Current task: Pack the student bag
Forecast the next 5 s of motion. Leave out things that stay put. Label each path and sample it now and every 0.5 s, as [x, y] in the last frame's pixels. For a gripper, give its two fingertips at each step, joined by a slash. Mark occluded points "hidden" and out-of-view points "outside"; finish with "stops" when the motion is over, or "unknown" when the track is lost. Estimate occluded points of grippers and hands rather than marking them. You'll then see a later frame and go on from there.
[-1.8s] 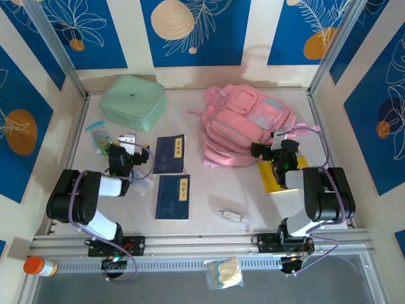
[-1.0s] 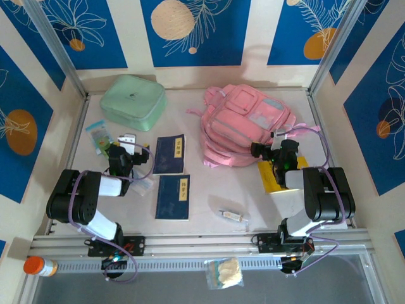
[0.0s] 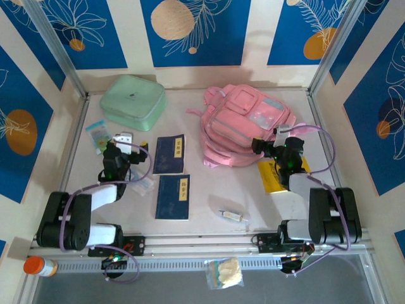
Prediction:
pink backpack: [245, 125] [245, 125] [245, 125] [245, 125] [245, 125] [237, 125] [227, 126] [226, 127] [227, 127] [230, 126] [245, 129]
robot's left gripper: [119, 140]/[142, 142] [117, 137]/[138, 133] [130, 151]/[146, 143] [158, 160]/[175, 157] [177, 160]/[194, 160] [171, 161]/[190, 160] [165, 162]/[185, 161] [180, 161]/[199, 161] [194, 164]/[213, 164] [202, 165]/[221, 166] [213, 155]/[232, 156]
robot's right gripper: [257, 138]/[278, 137] [271, 137]/[289, 146] [248, 160]/[264, 171] [238, 164]/[254, 177] [240, 148]/[249, 159] [230, 152]/[230, 152] [207, 155]/[215, 159] [248, 141]/[260, 153] [257, 148]/[265, 156] [262, 144]/[262, 145] [268, 153]/[268, 153]

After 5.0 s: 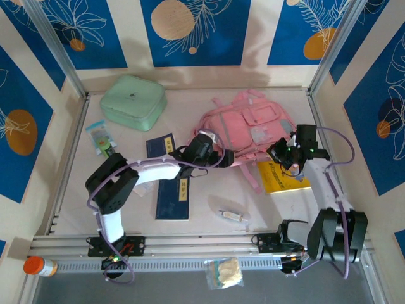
pink backpack: [245, 129] [252, 131] [251, 132] [251, 132] [251, 131] [244, 130] [235, 129] [230, 129] stops
robot's left gripper: [213, 155]/[232, 156] [209, 144]/[228, 147] [233, 170]/[246, 177] [241, 165]/[251, 170] [243, 163]/[250, 166] [244, 163]/[244, 163] [223, 163]/[224, 163] [227, 162]/[228, 163] [230, 167]/[230, 167] [234, 165]/[234, 165] [223, 163]/[223, 163]
robot's right gripper: [268, 153]/[268, 153] [264, 160]/[264, 160] [263, 160]/[263, 160] [262, 159]/[262, 160] [262, 158]/[262, 159] [262, 158]/[262, 158] [262, 152]/[262, 152] [263, 136]/[266, 141] [245, 154]/[251, 168] [246, 152]/[246, 152] [260, 136]/[261, 137]

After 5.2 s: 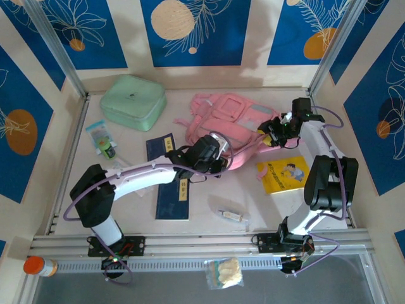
pink backpack: [230, 129] [231, 131] [230, 131] [225, 132] [220, 133] [217, 134] [222, 132] [227, 130] stops
dark blue notebook: [162, 155] [162, 155] [162, 155] [161, 157] [160, 160] stops
robot's left gripper: [225, 164]/[225, 164] [227, 167]/[227, 167] [228, 167]/[228, 167] [209, 167]/[209, 168] [225, 172]/[225, 172] [227, 172]/[227, 172] [226, 171]/[226, 171] [211, 156]/[211, 156] [191, 149]/[191, 149] [189, 134]/[189, 134] [183, 132]/[192, 131]
robot's right gripper: [259, 133]/[263, 139] [245, 152]/[252, 164] [237, 159]/[239, 161] [253, 156]/[253, 157] [253, 136]/[258, 142] [237, 156]/[246, 167] [238, 160]/[239, 162] [259, 148]/[260, 148] [261, 149]/[261, 150] [248, 152]/[248, 152] [237, 150]/[244, 159]

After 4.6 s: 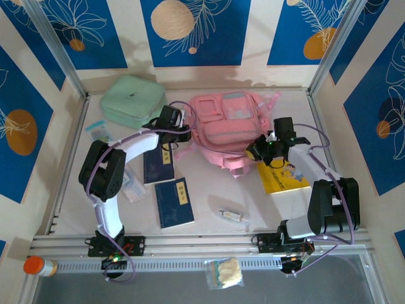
robot's left gripper: [187, 134]/[189, 134] [188, 136]/[198, 135] [223, 172]/[236, 175] [245, 176]/[257, 180] [251, 167]/[262, 171] [255, 155]/[264, 158] [256, 160]/[264, 162] [262, 167]/[273, 171] [276, 170]/[283, 173] [264, 165]/[272, 167] [260, 160]/[269, 162]
robot's right gripper: [246, 152]/[247, 153] [243, 149]/[251, 159] [264, 162]/[273, 175] [270, 179]/[278, 193] [271, 183]/[277, 198] [272, 182]/[277, 194] [275, 181]/[279, 193] [278, 182]/[282, 195] [283, 182]/[286, 194] [284, 182]/[287, 194] [281, 180]/[285, 193]

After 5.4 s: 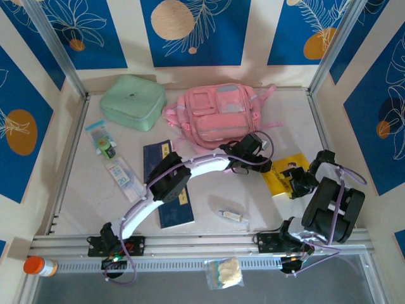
yellow picture book: [288, 174] [269, 168] [268, 168] [266, 168] [266, 167] [266, 167] [273, 165] [251, 141] [236, 132] [236, 131] [233, 131]
robot's left gripper: [261, 166]/[270, 169] [248, 182]/[256, 185] [252, 168]/[261, 169] [247, 170]/[256, 172] [247, 170]/[255, 171] [246, 170]/[255, 171] [242, 158]/[254, 159] [219, 146]/[230, 142] [223, 139]/[230, 133] [221, 133]/[225, 129] [219, 135]/[221, 133]
robot's right gripper: [281, 179]/[286, 192] [279, 167]/[286, 179] [276, 171]/[284, 184] [273, 172]/[281, 184] [275, 171]/[281, 178] [277, 173]/[277, 174] [281, 163]/[281, 163] [262, 144]/[262, 144] [247, 136]/[248, 136] [250, 139]/[250, 139] [246, 142]/[246, 142]

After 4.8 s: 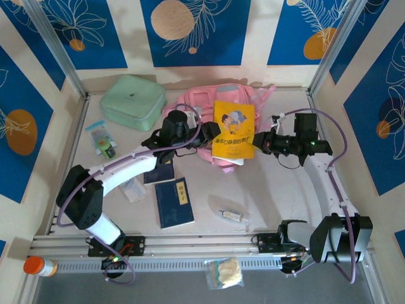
pink backpack: [219, 122] [219, 122] [219, 122] [219, 122] [219, 122] [219, 122] [219, 122] [219, 122] [219, 122] [214, 130] [215, 134]
yellow picture book: [234, 130] [231, 132] [241, 126] [242, 129] [242, 132] [246, 137] [260, 142] [271, 146] [270, 146] [273, 141] [253, 149]
robot's left gripper: [220, 134]/[223, 131] [220, 136]/[221, 135] [229, 127]/[230, 126] [227, 130]/[228, 129] [224, 132]/[226, 131] [211, 130]/[220, 132] [215, 132]/[224, 141] [222, 135]/[229, 146] [224, 138]/[224, 138] [218, 129]/[218, 129] [216, 114]/[216, 114]
robot's right gripper: [248, 141]/[248, 142] [244, 143]/[247, 145] [244, 136]/[248, 147] [244, 134]/[246, 141] [244, 141]/[245, 142] [252, 146]/[253, 147] [270, 152]/[271, 154] [273, 154]/[274, 156] [272, 153]/[274, 155] [275, 150]/[277, 152] [261, 163]/[263, 165]

